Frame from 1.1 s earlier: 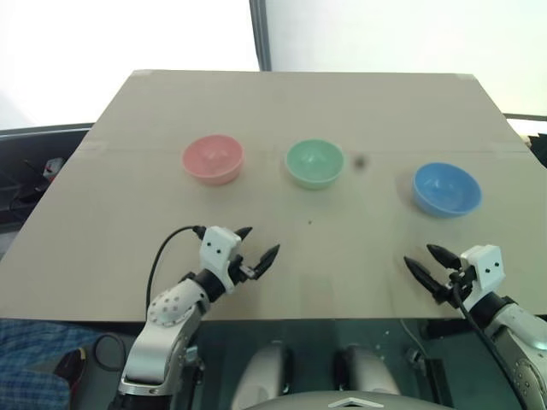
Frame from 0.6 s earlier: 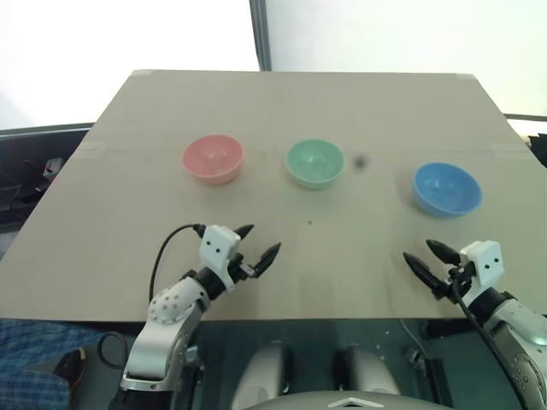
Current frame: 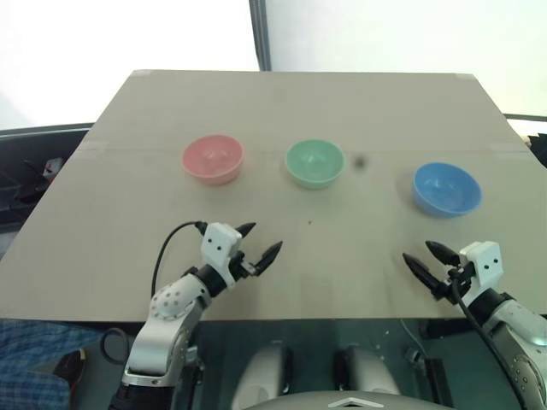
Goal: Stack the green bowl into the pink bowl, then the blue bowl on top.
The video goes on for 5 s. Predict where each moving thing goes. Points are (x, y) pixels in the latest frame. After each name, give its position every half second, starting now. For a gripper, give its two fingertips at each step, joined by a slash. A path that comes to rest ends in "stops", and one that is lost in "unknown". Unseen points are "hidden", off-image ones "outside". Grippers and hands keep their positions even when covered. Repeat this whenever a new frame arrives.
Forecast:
pink bowl: (213, 159) (213, 159) (213, 159) (229, 161) (269, 168) (310, 174) (321, 220) (314, 216) (297, 215) stops
green bowl: (315, 163) (315, 163) (315, 163) (315, 163) hidden hidden (332, 162) (332, 162) (323, 162) stops
left gripper: (256, 223)/(283, 241) (237, 204)/(263, 222) (214, 180)/(238, 198) (221, 174)/(240, 191) (264, 190)/(276, 204) (307, 205)/(313, 216) (314, 254)/(312, 261) (320, 222)/(305, 257) (278, 156)/(298, 182) (245, 174)/(268, 195) (235, 185)/(259, 207)
right gripper: (425, 241)/(403, 253) (415, 226)/(393, 241) (404, 210)/(383, 229) (400, 204)/(380, 225) (402, 205)/(381, 226) (404, 207)/(382, 228) (408, 209)/(385, 228) (410, 209)/(387, 227) (433, 192)/(406, 208) (376, 164)/(361, 187) (346, 160)/(338, 184)

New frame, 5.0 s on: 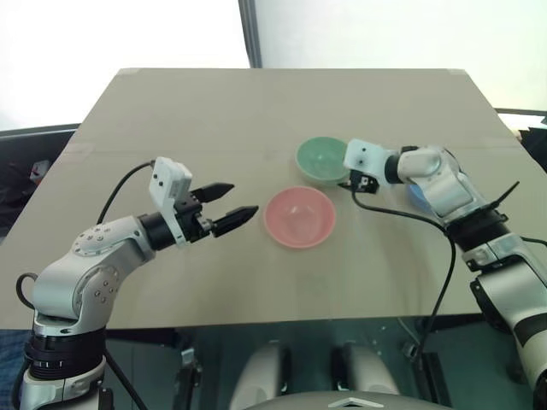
green bowl: (325, 161) (337, 156) (327, 114) (301, 198) (309, 213) stops
blue bowl: (439, 187) (439, 187) (439, 187) (439, 187) (444, 188) (444, 188) (444, 188) (441, 187) (443, 187) (434, 186) (378, 197)
left gripper: (235, 185)/(259, 207) (238, 190)/(262, 214) (248, 191)/(270, 216) (259, 189)/(279, 215) (263, 189)/(282, 216) (270, 184)/(288, 214) (275, 179)/(292, 211) stops
right gripper: (346, 160)/(338, 184) (338, 170)/(336, 176) (332, 149)/(329, 156) (309, 207)/(312, 216) (344, 164)/(344, 191) (396, 168)/(390, 195) (432, 188)/(422, 214) (431, 187)/(421, 214) (430, 191)/(421, 213) (417, 200)/(413, 210) (367, 201)/(368, 212)

